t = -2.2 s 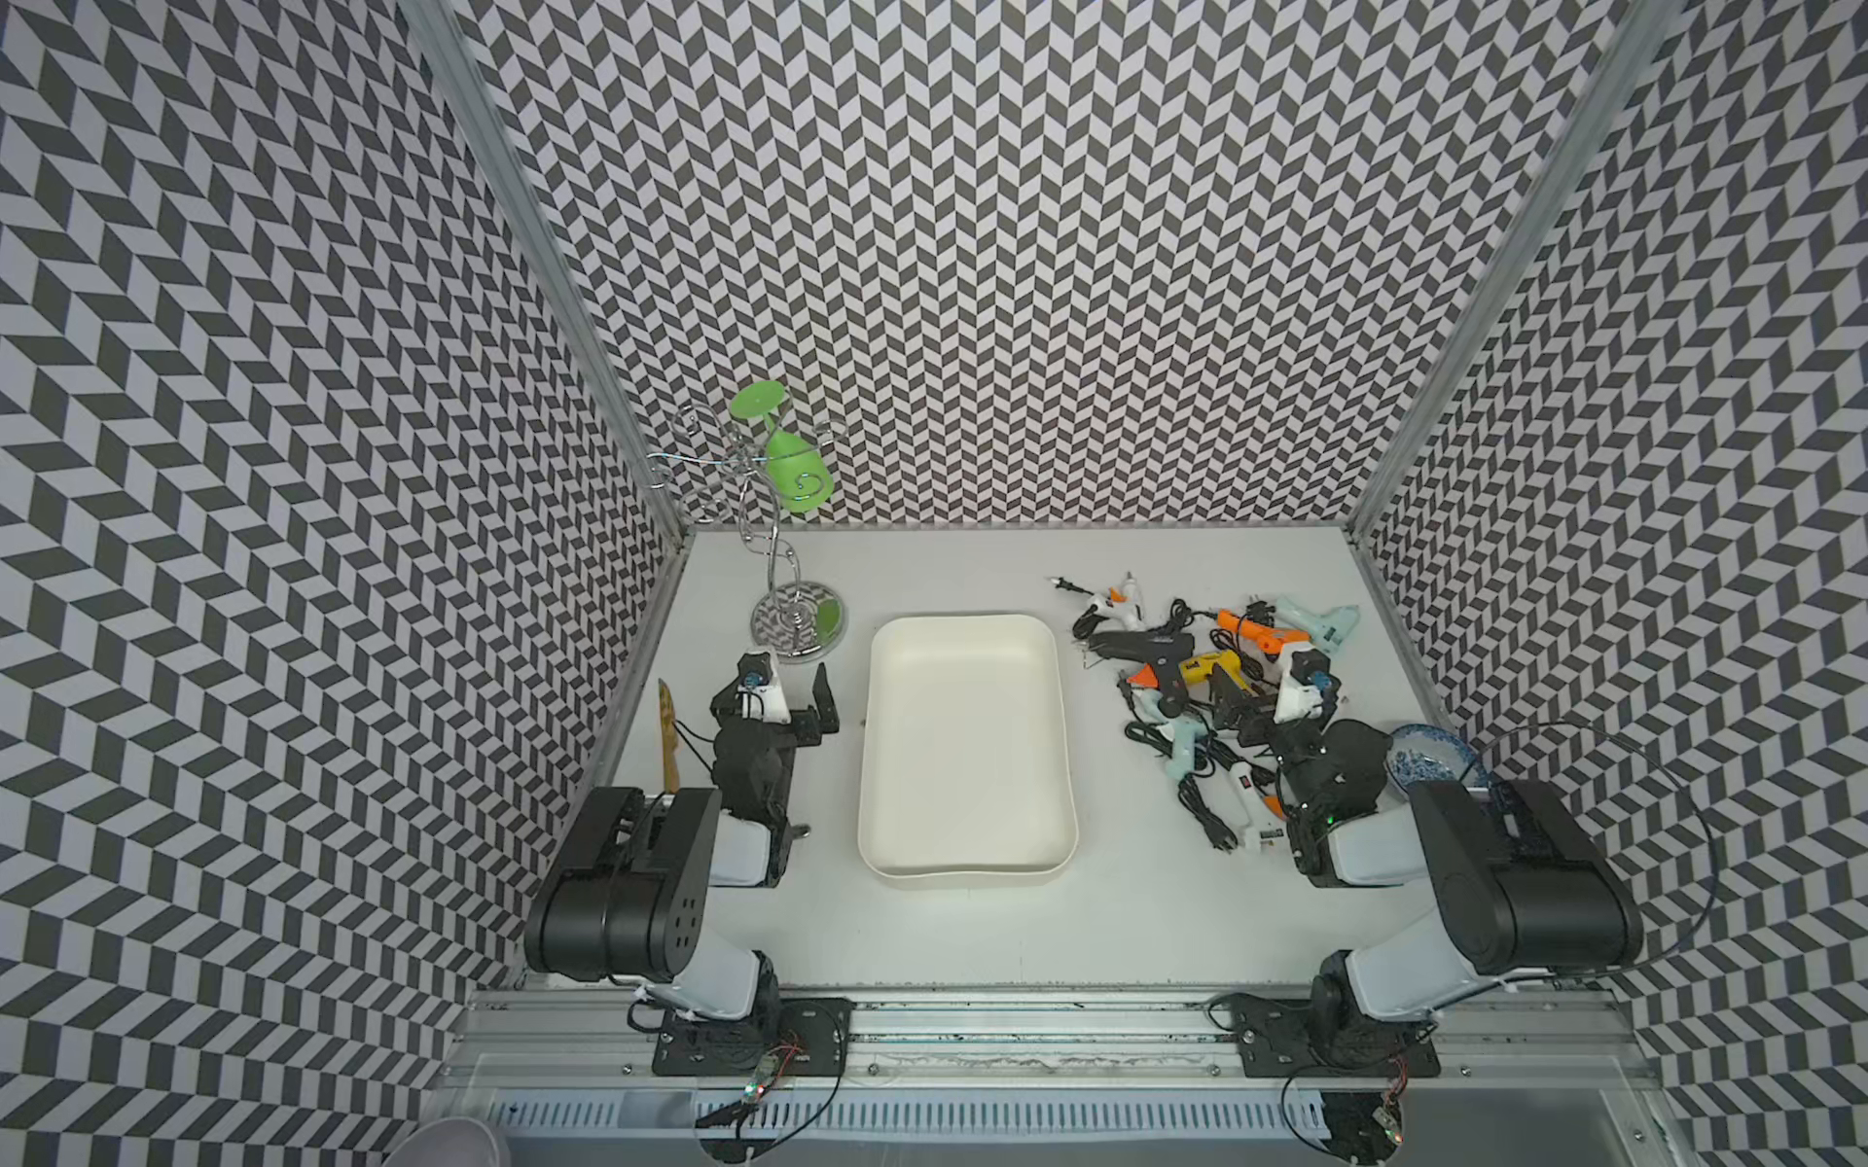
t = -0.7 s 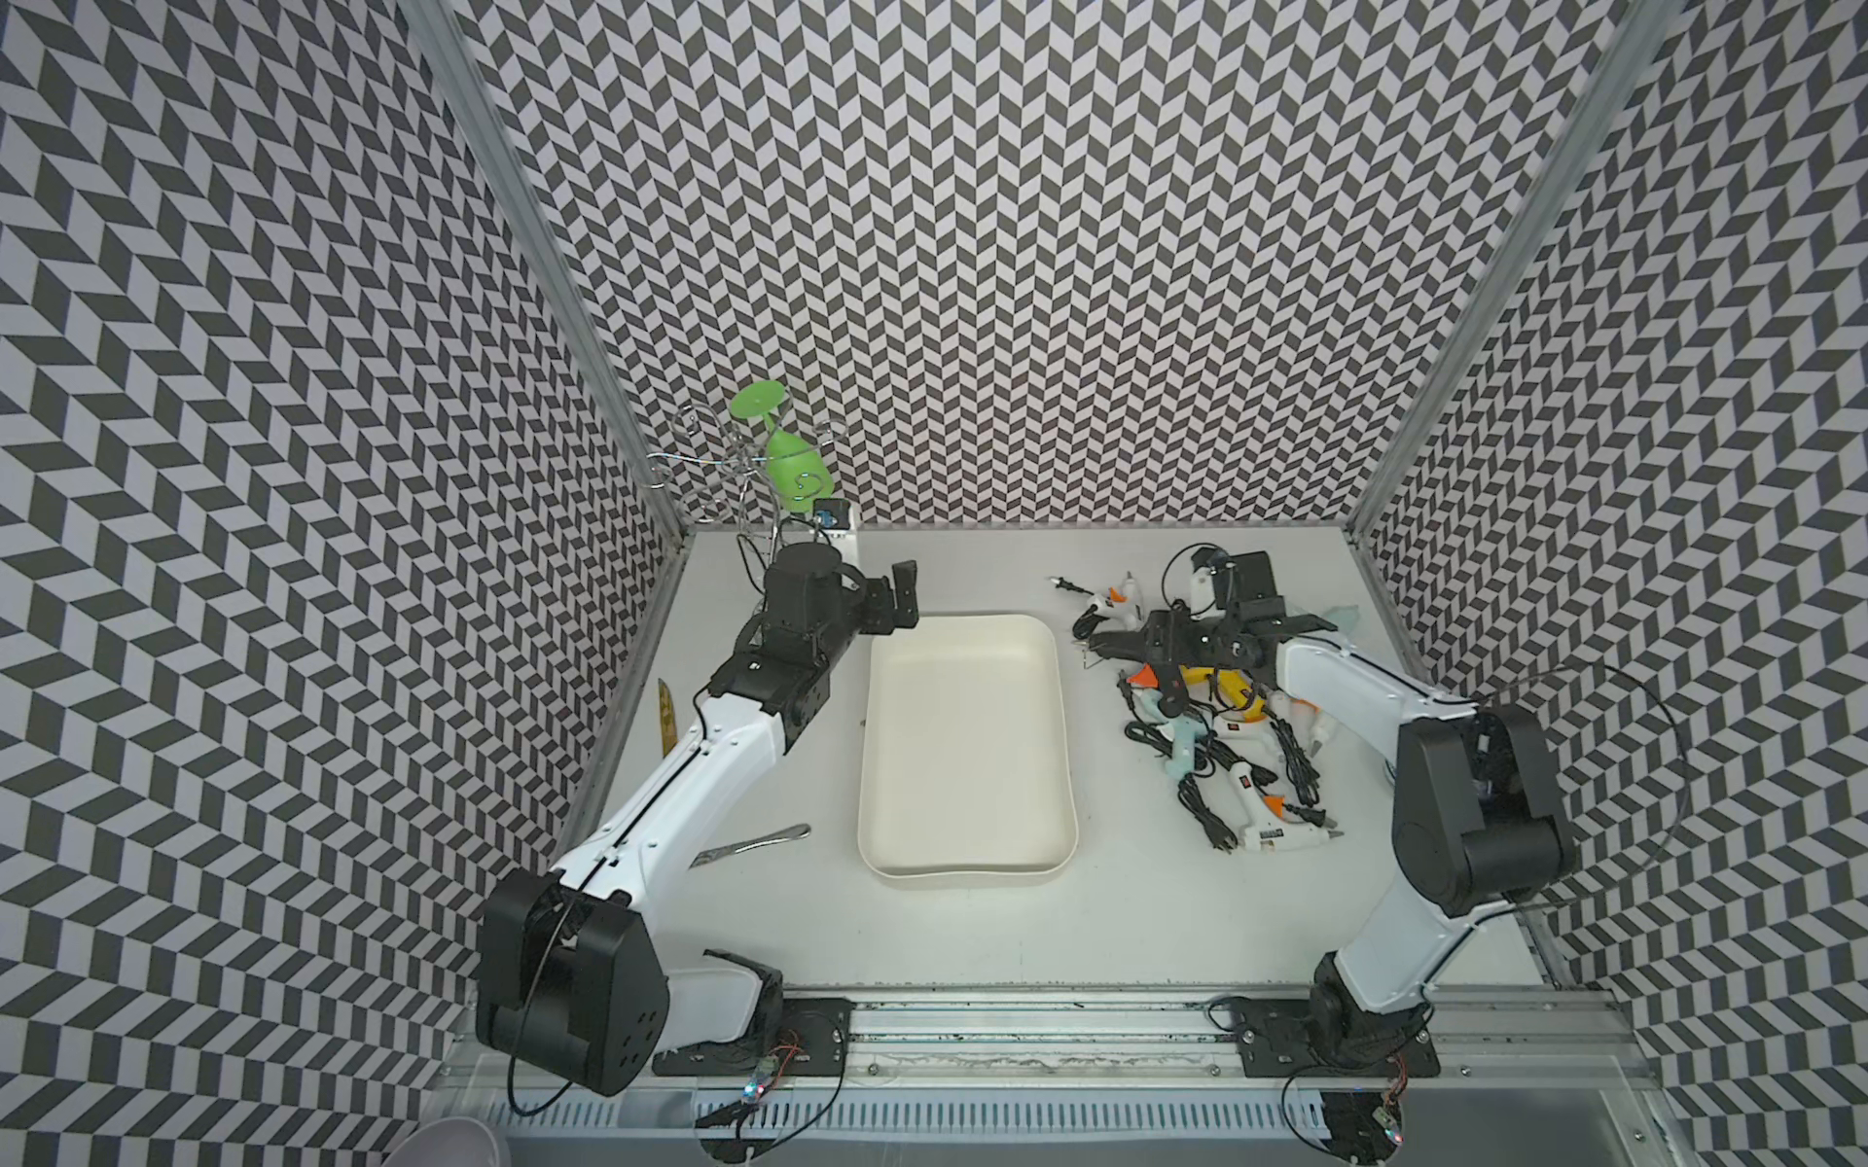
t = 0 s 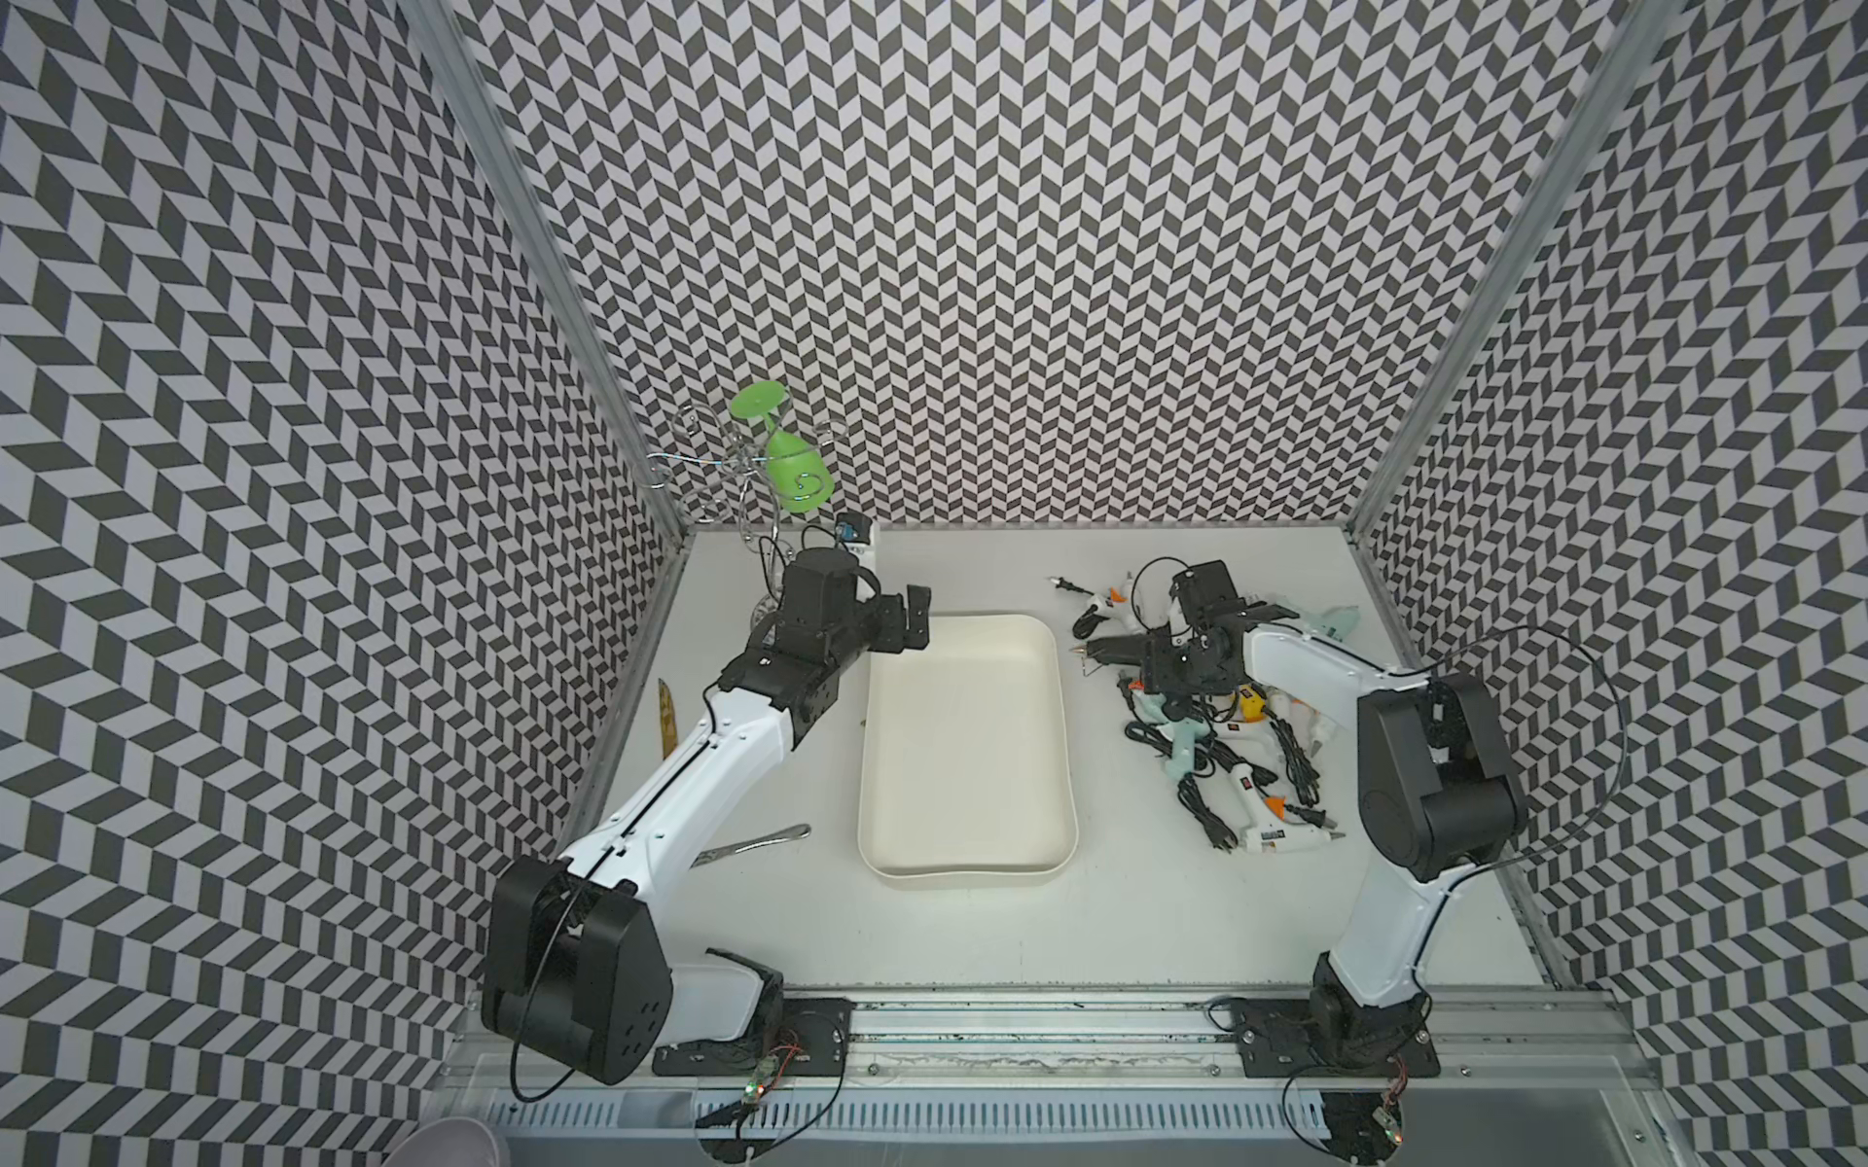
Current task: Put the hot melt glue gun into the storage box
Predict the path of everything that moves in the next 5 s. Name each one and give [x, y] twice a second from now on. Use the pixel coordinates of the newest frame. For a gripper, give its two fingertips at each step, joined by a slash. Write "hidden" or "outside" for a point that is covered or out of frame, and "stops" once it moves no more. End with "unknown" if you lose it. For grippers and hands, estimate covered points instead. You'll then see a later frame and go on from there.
black glue gun with orange trigger: [1147, 662] [1146, 664] [1144, 665] [1147, 645] [1155, 590] [1147, 516] [1095, 473] [1049, 501] [1007, 578] [966, 656] [958, 672]
mint green glue gun: [1182, 741] [1182, 741] [1182, 741] [1179, 733] [1148, 704] [1105, 681] stops
robot's left gripper: [853, 588]/[926, 593] [855, 588]/[928, 595] [857, 589]/[929, 597] [857, 591]/[930, 599] [856, 591]/[929, 599] [856, 591]/[929, 598] [849, 588]/[920, 591] [785, 574]/[857, 563] [780, 576]/[853, 564] [792, 581]/[865, 574] [803, 583]/[875, 579]
robot's right gripper: [1143, 679]/[1189, 680] [1151, 679]/[1204, 679] [1156, 700]/[1196, 698] [1159, 694]/[1182, 693] [1171, 622]/[1196, 621] [1190, 583]/[1217, 582] [1140, 536]/[1166, 533] [1009, 594]/[1029, 590] [990, 684]/[1010, 683] [973, 705]/[993, 703] [967, 705]/[999, 698]

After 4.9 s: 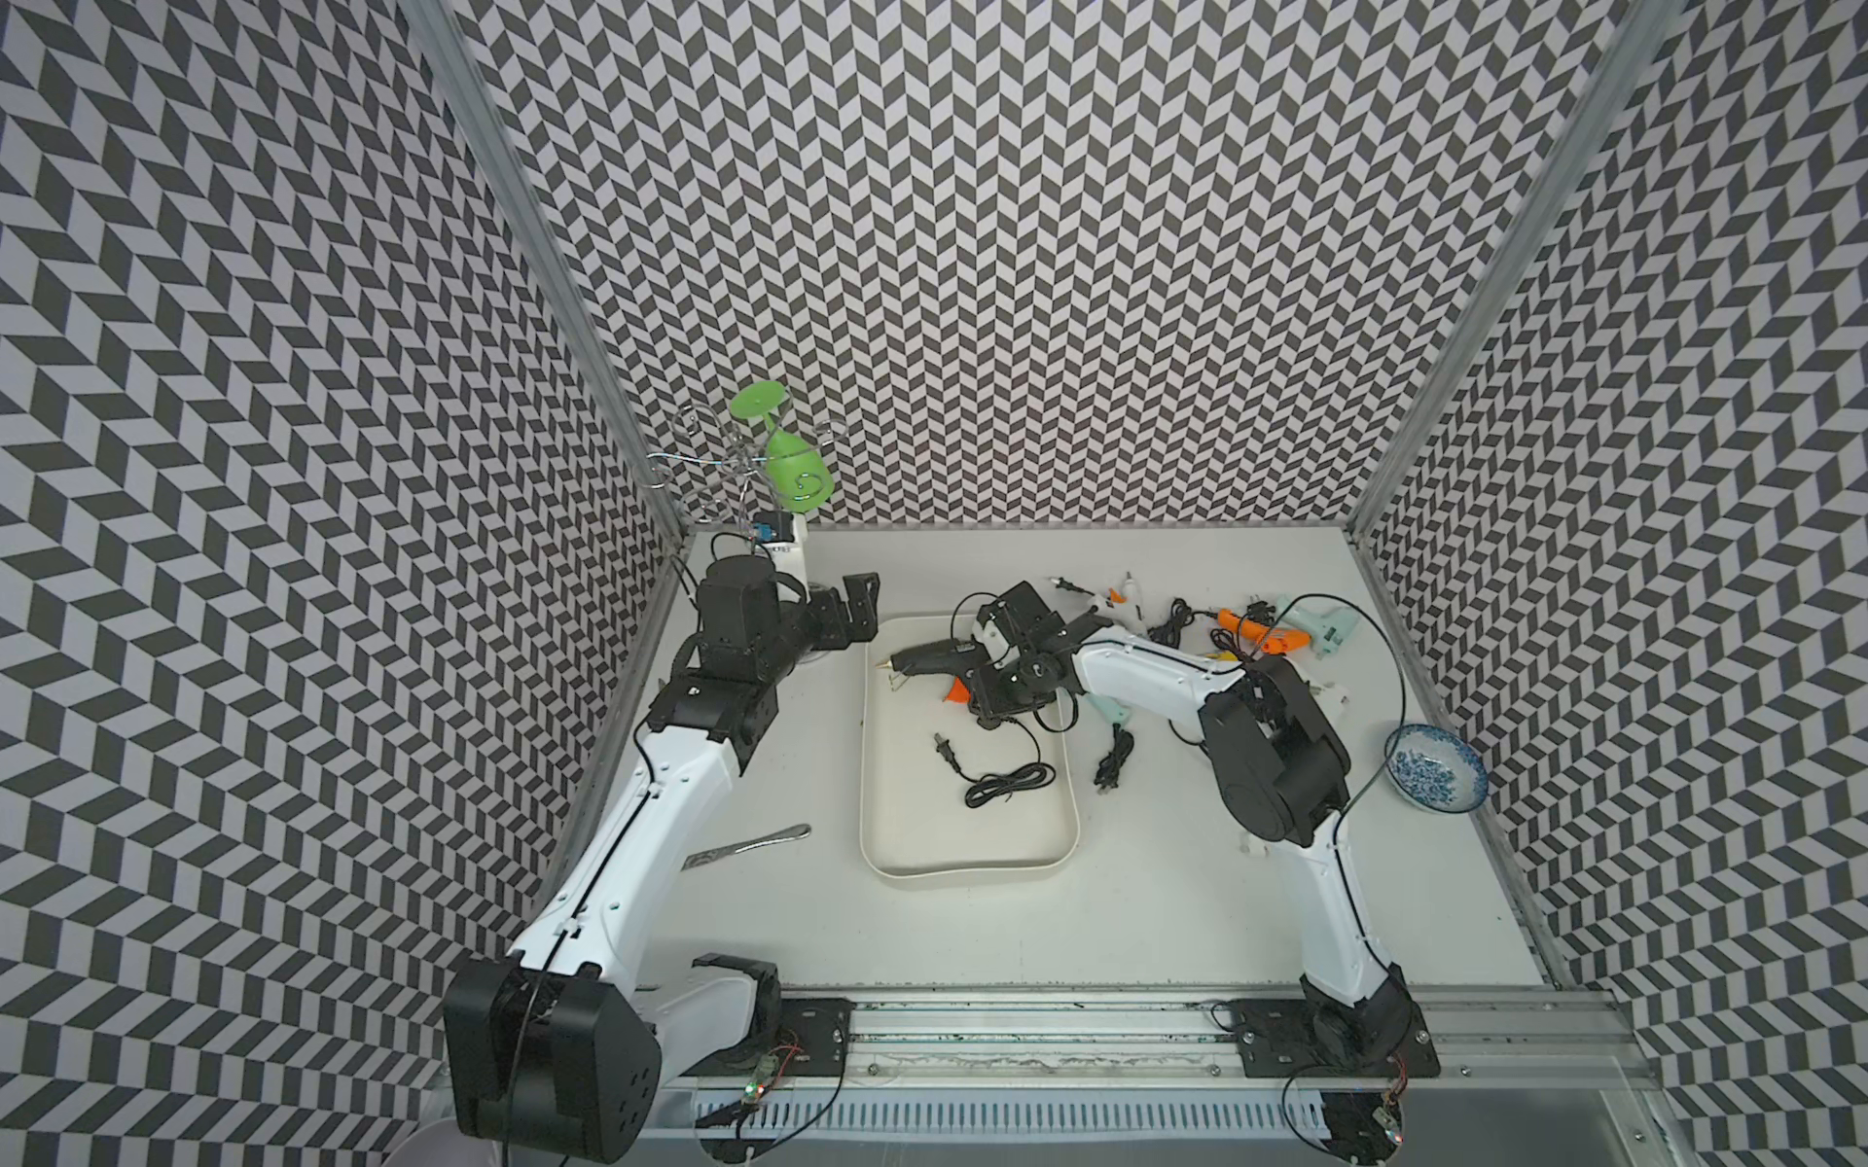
mint green glue gun: [1094, 686] [1092, 683] [1092, 683] [1088, 684] [1093, 677] [1083, 660] [1058, 643] [1038, 663] [1026, 671] stops
robot's left gripper: [802, 583]/[875, 579] [810, 586]/[882, 584] [841, 598]/[912, 601] [848, 602]/[918, 607] [847, 598]/[917, 605] [874, 586]/[939, 596] [911, 608]/[967, 654] [962, 628]/[1007, 692] [990, 629]/[1022, 681] [1008, 645]/[1022, 668] [980, 629]/[1010, 668]
robot's right gripper: [970, 707]/[996, 702] [958, 684]/[999, 673] [1084, 631]/[1127, 620] [1087, 707]/[1125, 695] [1096, 710]/[1112, 705] [1097, 642]/[1111, 638] [1057, 669]/[1059, 667] [1033, 703]/[1032, 699] [1029, 711]/[1028, 706] stops

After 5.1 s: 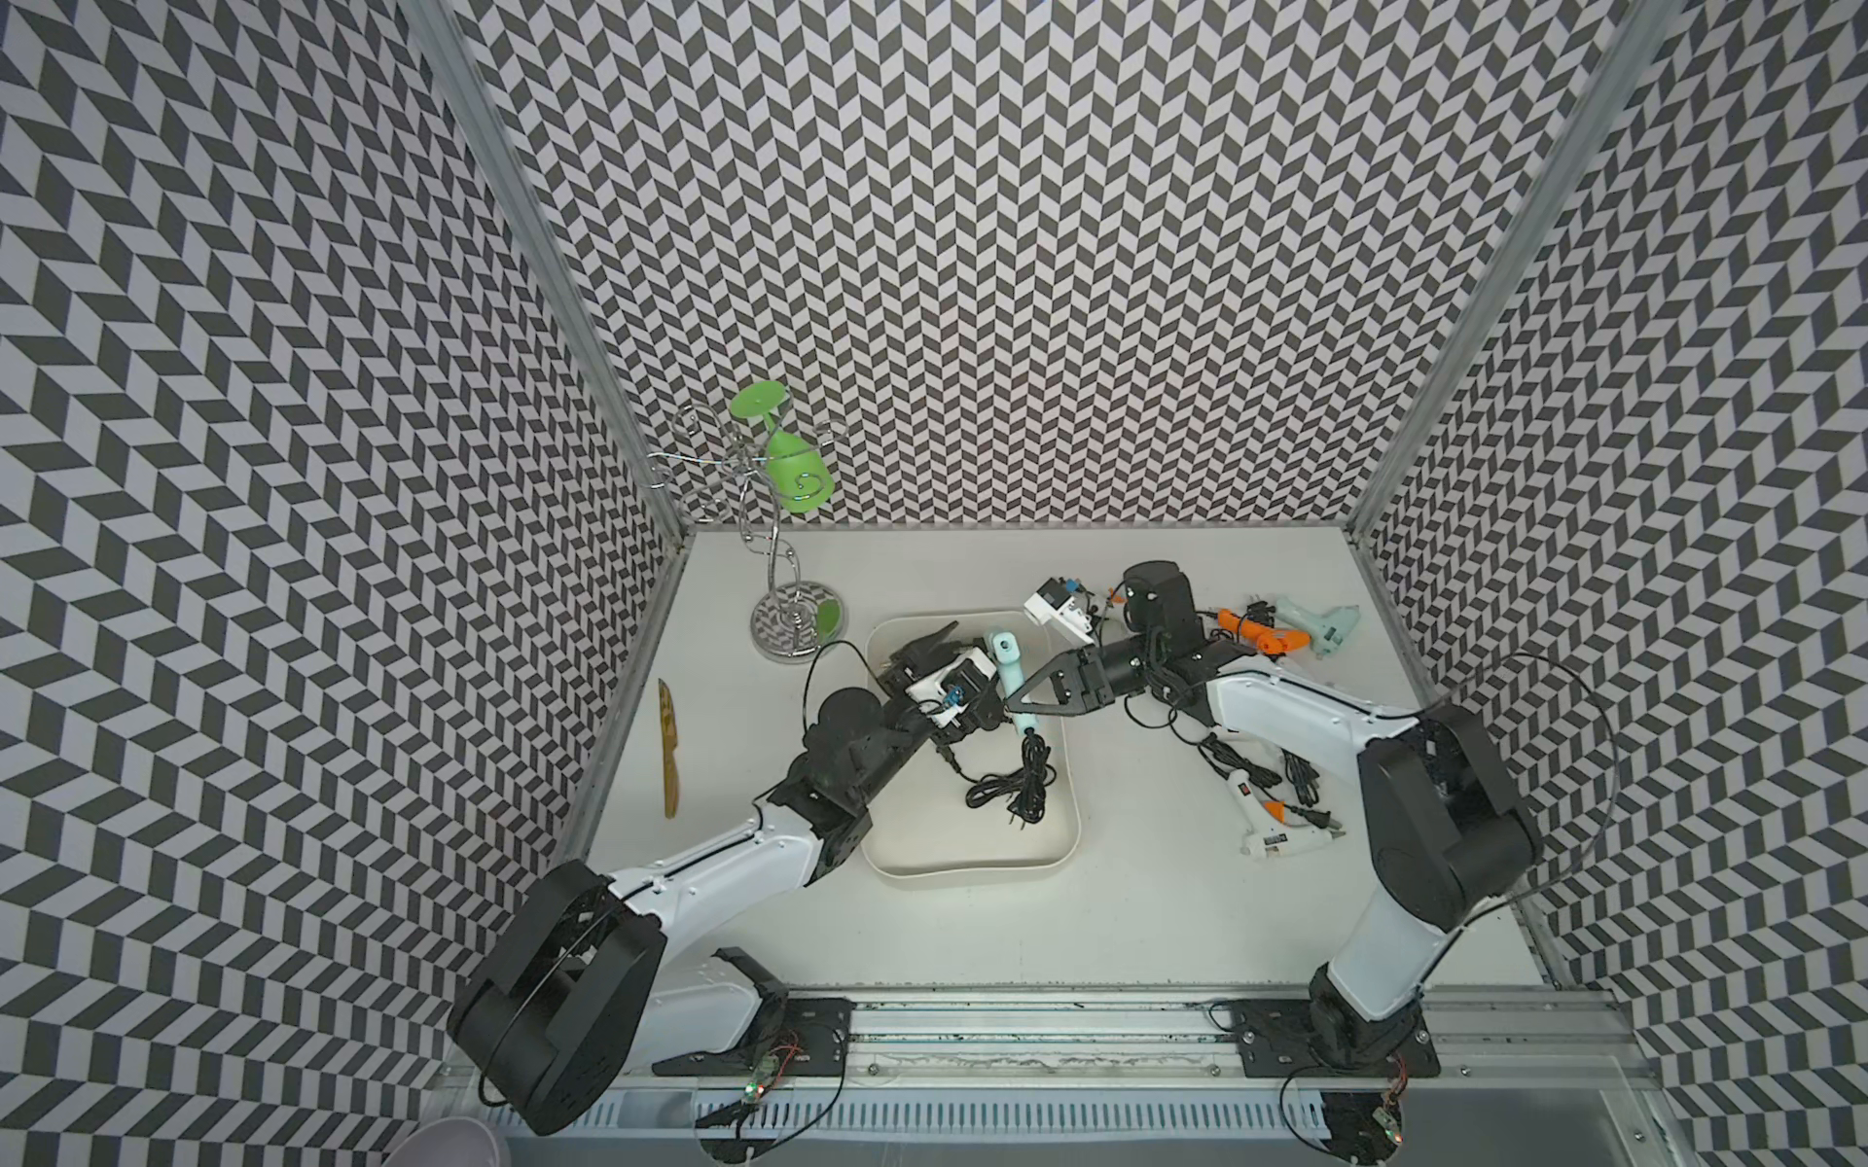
mint green glue gun: [1010, 671] [956, 691] [922, 703] [911, 711] [897, 722] [892, 726] [895, 722] [899, 713] [913, 710] stops
robot's left gripper: [954, 623]/[995, 667] [825, 585]/[899, 605] [821, 603]/[895, 621] [819, 608]/[891, 625] [821, 620]/[890, 635] [791, 618]/[859, 620] [791, 643]/[853, 636] [806, 677]/[864, 672] [848, 711]/[890, 711] [868, 700]/[914, 701] [838, 618]/[900, 610]
robot's right gripper: [1007, 708]/[1005, 710] [958, 711]/[960, 719] [906, 723]/[905, 732] [909, 725]/[913, 734] [905, 743]/[918, 748] [906, 770]/[923, 756] [890, 787]/[905, 772] [934, 751]/[959, 730] [1082, 637]/[1120, 628] [1106, 628]/[1139, 637] [1103, 599]/[1113, 634]

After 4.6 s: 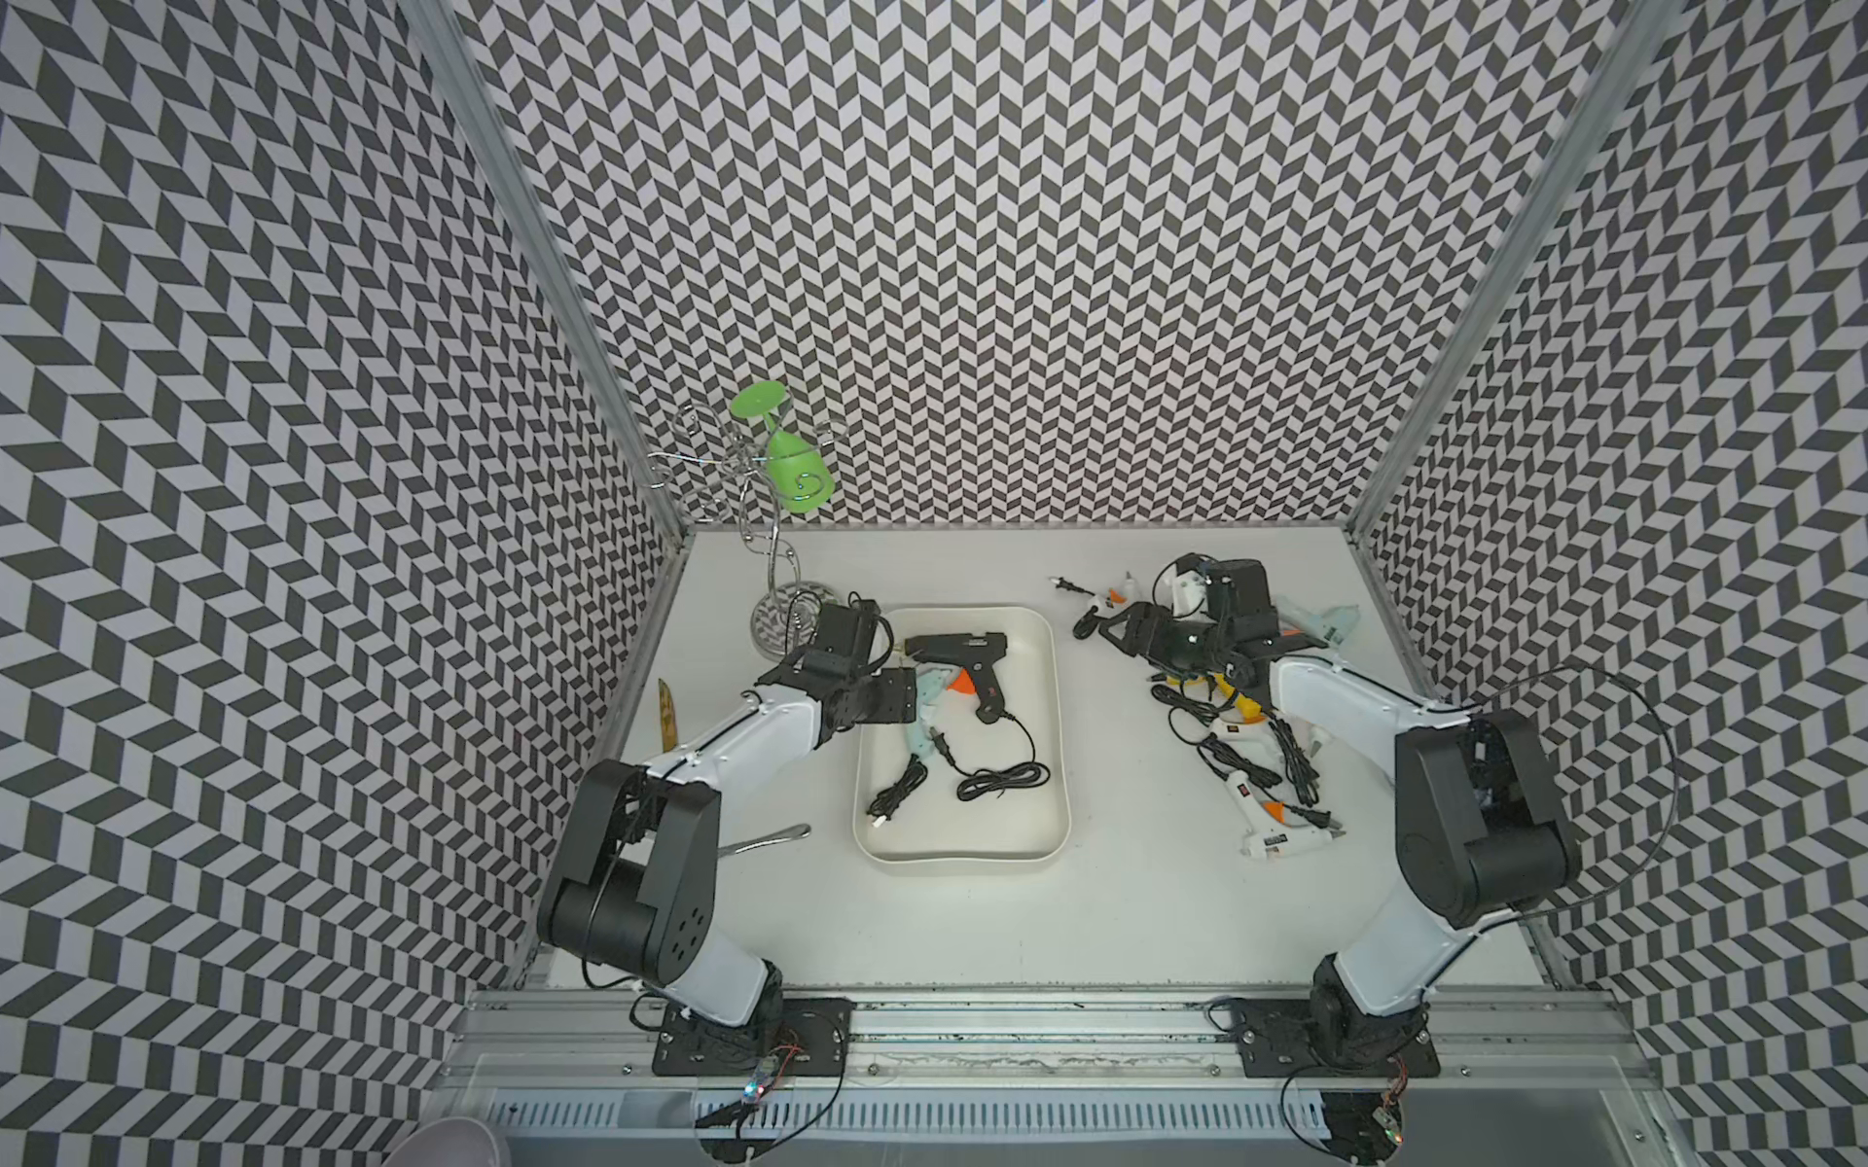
small white glue gun with orange trigger: [1121, 601] [1121, 601] [1121, 601] [1121, 601] [1122, 602] [1126, 602] [1118, 557] [1075, 491] [1010, 556] [958, 614] [944, 594]
robot's left gripper: [861, 693]/[914, 693] [838, 618]/[899, 609] [839, 628]/[899, 619] [838, 629]/[898, 620] [833, 633]/[893, 623] [834, 630]/[893, 622] [830, 637]/[889, 629] [830, 635]/[889, 626] [795, 628]/[854, 615] stops
robot's right gripper: [1101, 628]/[1132, 645] [1103, 596]/[1110, 633] [1107, 594]/[1105, 634] [1101, 574]/[1096, 611] [1099, 592]/[1096, 613] [1099, 611]/[1099, 624] [1102, 572]/[1106, 581] [1036, 524]/[1043, 526] [976, 590]/[982, 591] [936, 646]/[943, 648] [927, 632]/[933, 634]

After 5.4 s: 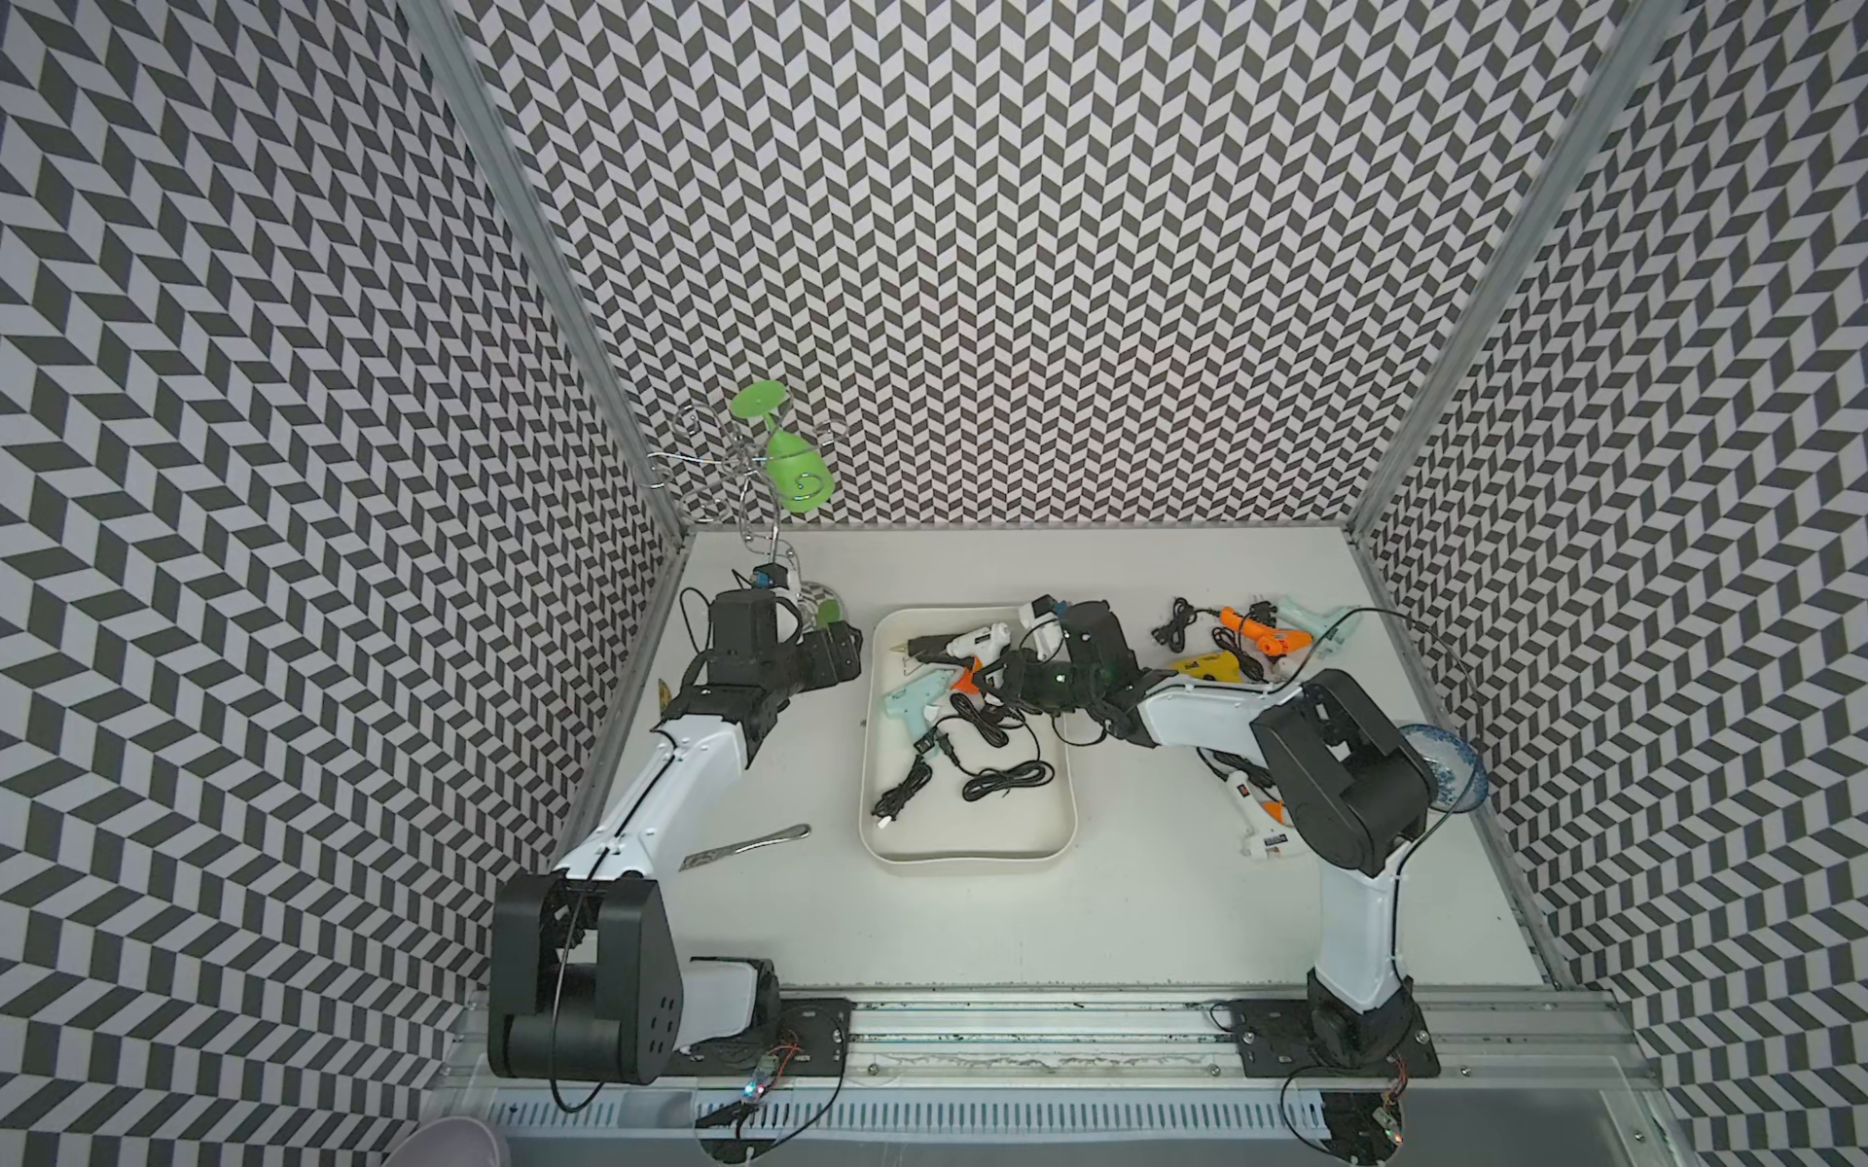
small white glue gun with orange trigger: [981, 656] [989, 659] [992, 659] [994, 659] [1001, 658] [1027, 654] stops
yellow glue gun: [1220, 680] [1220, 680] [1220, 680] [1220, 680] [1220, 680] [1220, 680] [1220, 680] [1218, 680] [1215, 677] [1218, 652] [1216, 585]
robot's left gripper: [800, 648]/[858, 636] [803, 652]/[860, 640] [806, 652]/[862, 640] [838, 670]/[889, 661] [849, 706]/[891, 695] [847, 696]/[891, 685] [861, 664]/[909, 659] [875, 655]/[925, 655] [876, 649]/[927, 649] [875, 656]/[925, 657] [870, 674]/[917, 670]
robot's right gripper: [973, 679]/[984, 684] [976, 667]/[1007, 680] [970, 628]/[1004, 622] [954, 675]/[982, 663] [970, 658]/[1001, 656] [981, 648]/[1014, 650] [1061, 616]/[1098, 618] [1199, 670]/[1242, 675] [1220, 696]/[1262, 700] [1219, 691]/[1244, 693] [1216, 594]/[1239, 597]

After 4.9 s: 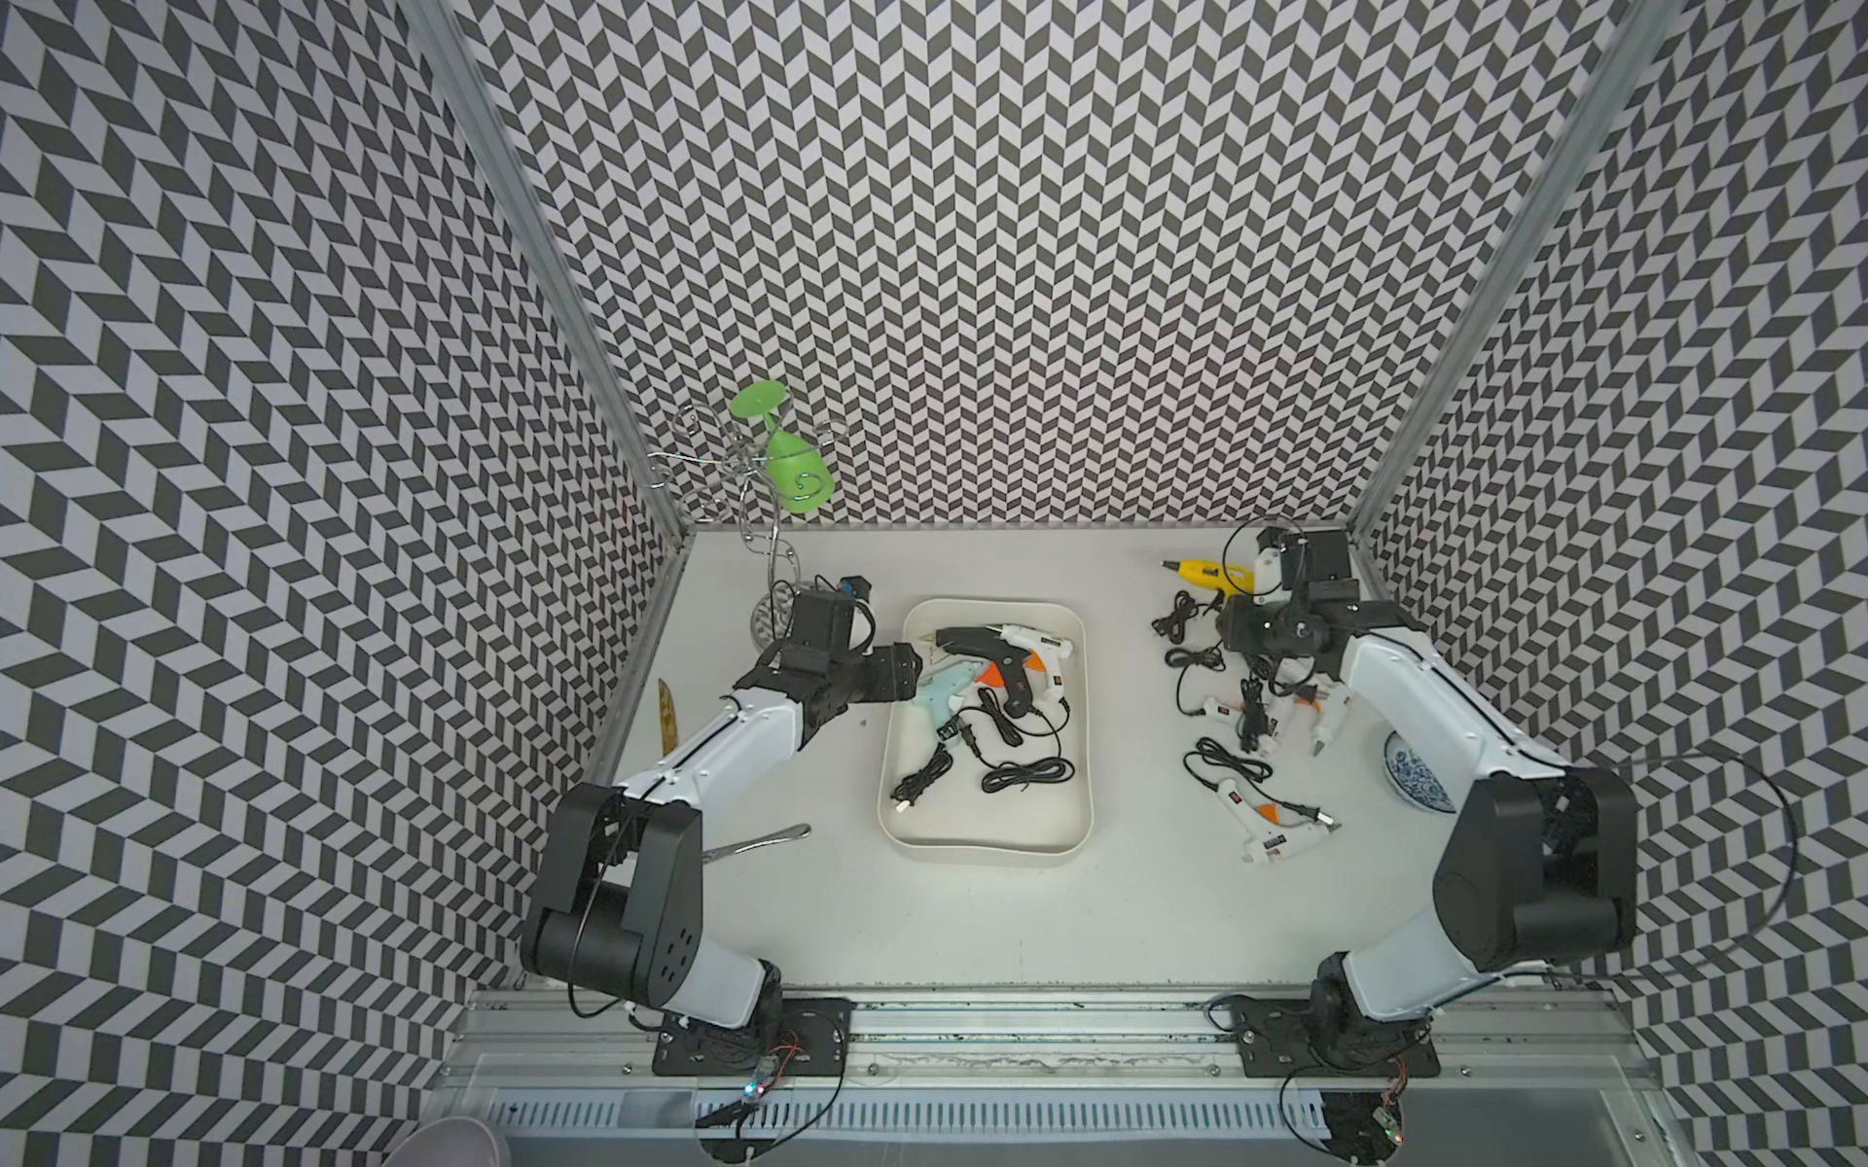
yellow glue gun: [1220, 589] [1201, 567] [1153, 648] [1132, 671] [1130, 668] [1132, 637] [1134, 603] [1082, 601] [992, 621] [978, 643] [963, 664]
robot's right gripper: [1217, 624]/[1241, 626] [1198, 591]/[1219, 594] [1154, 681]/[1174, 682] [1141, 691]/[1177, 690] [1129, 696]/[1162, 694] [1143, 700]/[1163, 698] [1148, 654]/[1169, 655] [1098, 611]/[1117, 610] [1004, 661]/[1021, 658] [985, 703]/[1002, 701] [967, 697]/[993, 693]

